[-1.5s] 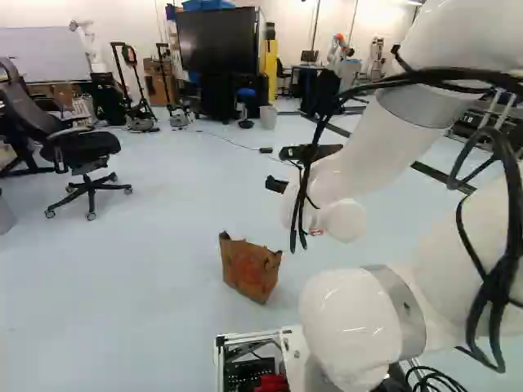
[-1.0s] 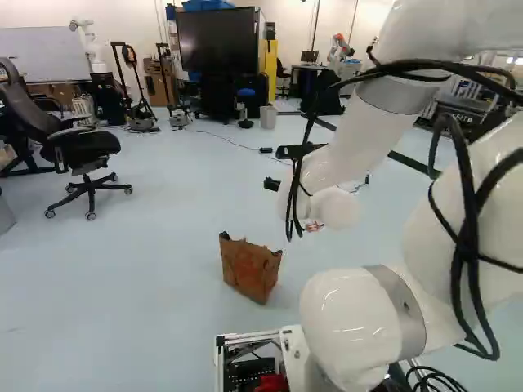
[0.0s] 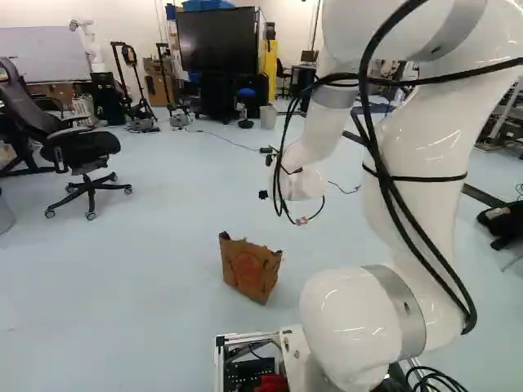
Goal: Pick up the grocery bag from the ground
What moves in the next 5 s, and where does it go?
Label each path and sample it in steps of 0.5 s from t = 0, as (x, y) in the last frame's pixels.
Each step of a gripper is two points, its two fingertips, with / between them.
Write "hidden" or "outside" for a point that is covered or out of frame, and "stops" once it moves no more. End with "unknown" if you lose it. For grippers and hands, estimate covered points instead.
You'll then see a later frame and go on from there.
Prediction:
robot's right gripper: (263, 197)/(293, 195) (260, 203)/(287, 199) (259, 217)/(281, 203) (259, 228)/(273, 208) (258, 235)/(269, 215) (254, 239)/(262, 218) (246, 240)/(254, 220) (243, 247)/(250, 226) (243, 252)/(250, 231) (243, 256)/(250, 235) (243, 260)/(250, 239)

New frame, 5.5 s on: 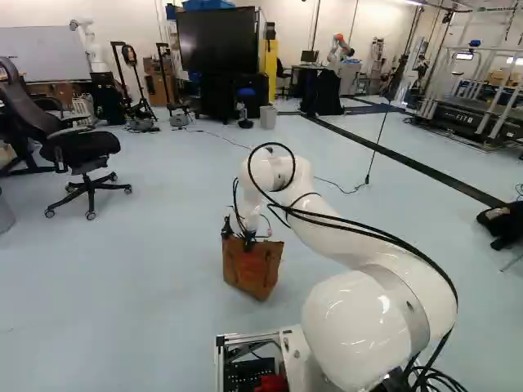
brown paper grocery bag: (252, 265) (252, 261) (253, 263) (253, 261) (252, 261) (258, 260) (268, 261) (279, 269) (289, 271) (292, 269) (296, 267)
robot's right gripper: (245, 255)/(248, 247) (246, 249)/(246, 248) (247, 250)/(247, 249) (246, 249)/(247, 248) (245, 246)/(245, 245) (250, 245)/(251, 244) (261, 243)/(261, 243) (271, 246)/(272, 245) (282, 248)/(283, 247) (290, 249)/(291, 249) (294, 249)/(295, 249)

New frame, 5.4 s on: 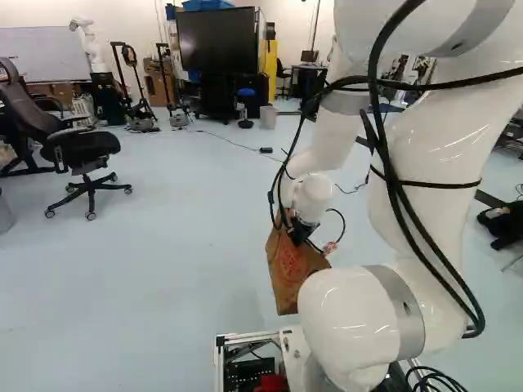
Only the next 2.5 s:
brown paper grocery bag: (298, 265) (300, 252) (297, 228) (294, 202) (289, 186) (287, 181)
robot's right gripper: (294, 244)/(295, 244) (294, 232)/(295, 231) (292, 212)/(293, 212) (289, 193)/(290, 193) (286, 181)/(287, 181) (285, 177)/(286, 176)

